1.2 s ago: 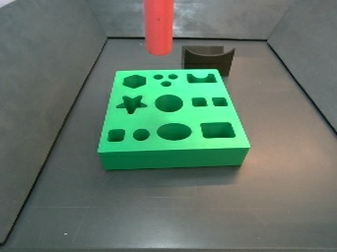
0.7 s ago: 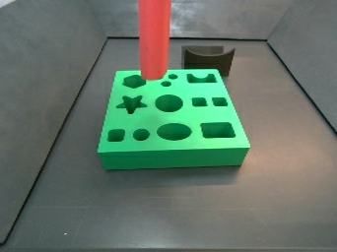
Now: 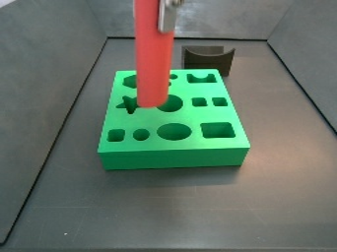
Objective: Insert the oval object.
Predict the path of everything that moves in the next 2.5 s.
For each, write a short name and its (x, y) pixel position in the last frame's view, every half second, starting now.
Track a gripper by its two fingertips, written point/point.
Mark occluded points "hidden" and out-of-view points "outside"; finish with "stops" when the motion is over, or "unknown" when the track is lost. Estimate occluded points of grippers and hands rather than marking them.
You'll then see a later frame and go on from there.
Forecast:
red oval peg: (154, 50) (157, 67) (168, 86) (176, 96) (167, 106) (160, 112)
green block with shaped holes: (172, 117) (172, 117) (172, 117) (170, 116) (165, 116) (160, 115)
robot gripper: (166, 31)/(140, 19) (164, 57)/(152, 41) (170, 79)/(166, 62) (177, 88)/(176, 71) (166, 99)/(169, 82) (157, 104)/(163, 88)

